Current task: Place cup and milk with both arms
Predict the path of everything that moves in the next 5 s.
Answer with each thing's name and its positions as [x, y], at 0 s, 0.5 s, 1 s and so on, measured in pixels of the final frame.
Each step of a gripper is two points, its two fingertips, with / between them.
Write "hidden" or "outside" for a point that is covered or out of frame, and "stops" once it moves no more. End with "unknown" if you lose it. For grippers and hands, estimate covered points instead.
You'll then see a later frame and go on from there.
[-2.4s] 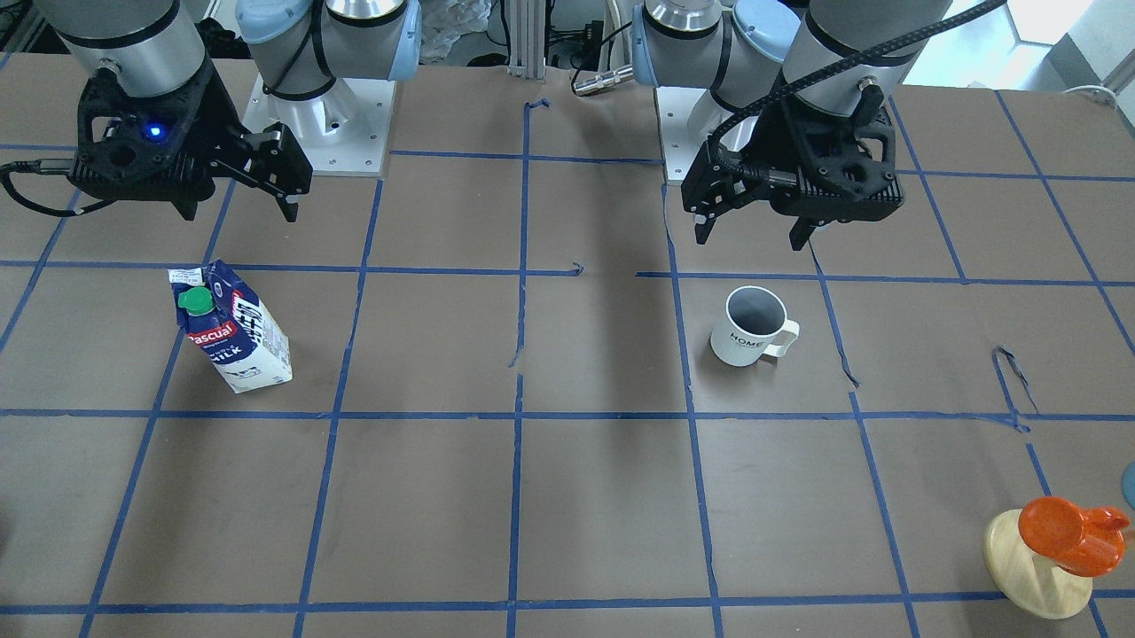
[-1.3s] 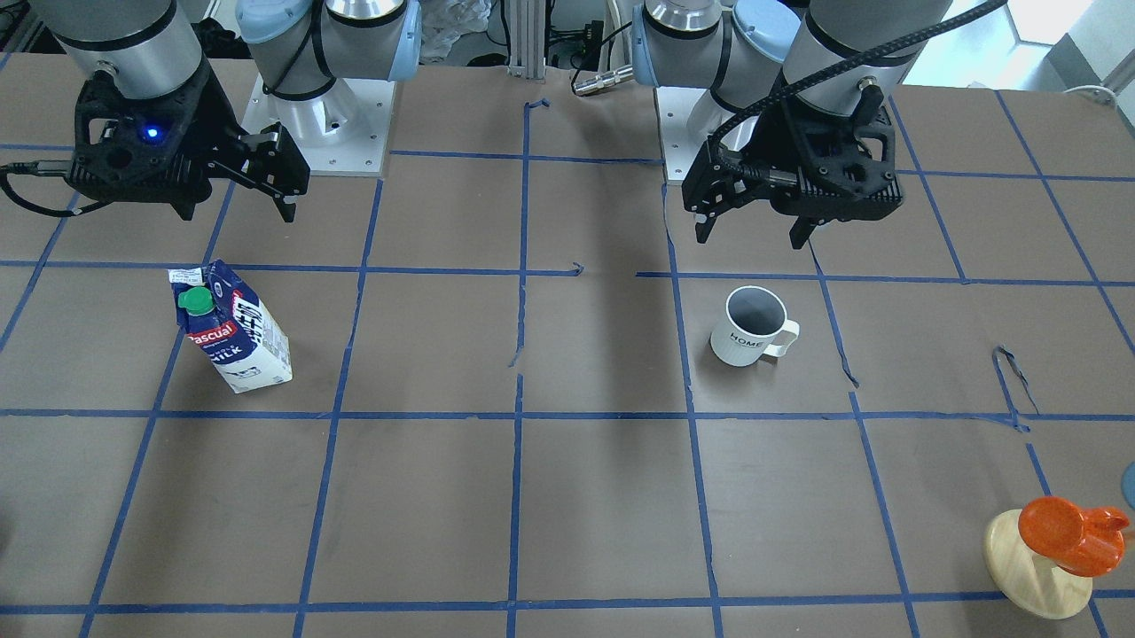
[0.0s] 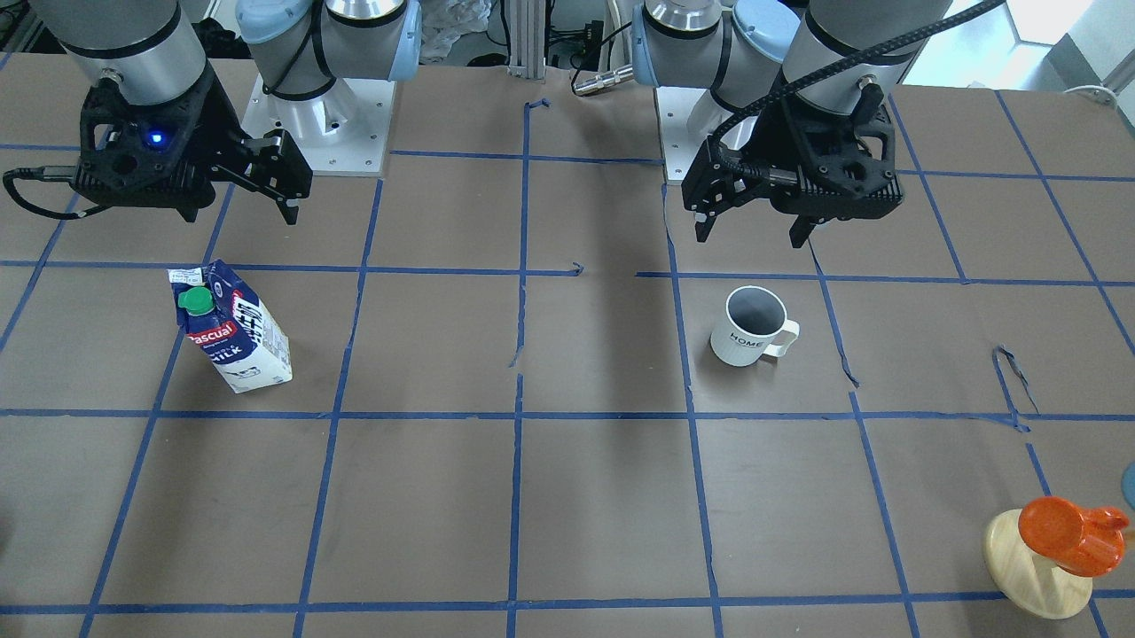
robot's left gripper: [788, 243]/[702, 238] [789, 243]/[702, 238] [790, 241]/[704, 237] [800, 243]/[714, 240] [858, 266]/[784, 274] [842, 293]/[793, 322] [807, 291]/[768, 329] [796, 284]/[760, 324] [810, 287]/[774, 329] [794, 265]/[756, 304] [781, 274]/[757, 296]
robot's right gripper: [290, 221]/[198, 218] [269, 236]/[181, 231] [222, 258]/[133, 261] [224, 282]/[137, 293] [234, 293]/[151, 305] [233, 295]/[156, 304] [229, 299]/[168, 305] [223, 304]/[164, 311] [228, 307]/[169, 314] [219, 311]/[184, 315] [206, 310]/[172, 314]

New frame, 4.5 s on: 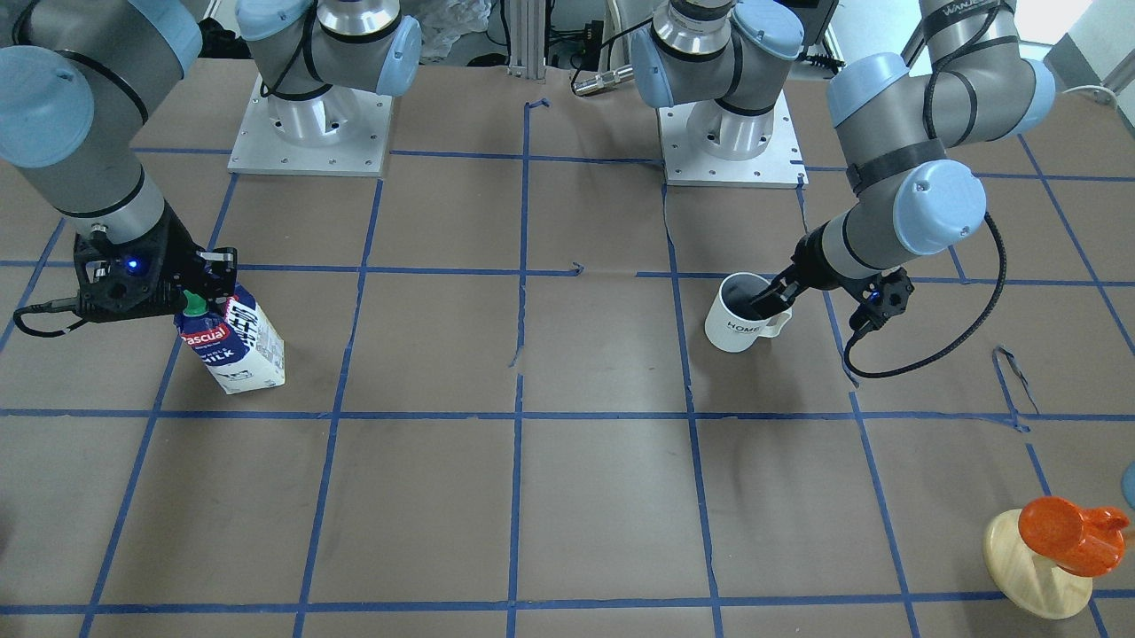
blue and white milk carton: [231, 335] [220, 338] [219, 340] [220, 341] [226, 343] [236, 346] [243, 347] [245, 347] [266, 374] [307, 410] [367, 454]
white mug: [745, 312] [745, 312] [750, 334] [756, 360] [706, 395] [620, 434] [553, 465] [527, 476] [520, 477] stops
robot's left gripper: [793, 265]/[755, 304] [779, 276]/[758, 295] [773, 290]/[771, 291] [790, 322]/[788, 323] [725, 353]/[724, 354] [633, 401]/[632, 403] [561, 426]/[559, 428] [540, 437]/[539, 440] [546, 420]/[522, 455] [597, 413]/[553, 471] [686, 327]/[627, 370]
robot's right gripper: [219, 311]/[184, 315] [205, 309]/[171, 313] [201, 309]/[167, 313] [204, 312]/[170, 315] [209, 318]/[176, 320] [223, 322]/[190, 324] [231, 319]/[198, 322] [232, 320]/[199, 323] [239, 338]/[205, 342] [304, 391]/[269, 396] [361, 433]/[326, 435]

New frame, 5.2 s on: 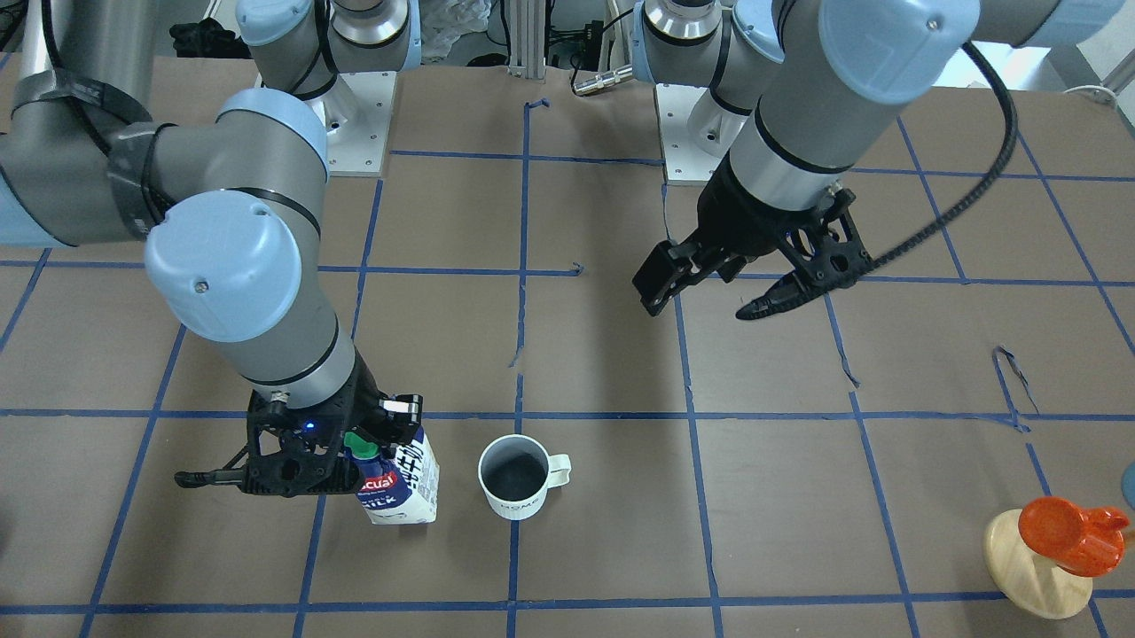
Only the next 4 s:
blue and white milk carton: [395, 475] [409, 479] [423, 482] [434, 486] stops
robot's left gripper: [717, 280]/[650, 311] [767, 245]/[691, 248] [791, 254]/[710, 247] stops
robot's right gripper: [386, 449]/[352, 450] [413, 465]/[380, 464] [431, 470]/[399, 468] [448, 466]/[392, 463] [429, 424]/[342, 418] [353, 334]/[259, 328] [335, 269]/[246, 265] [326, 257]/[234, 252] [326, 245]/[233, 240]

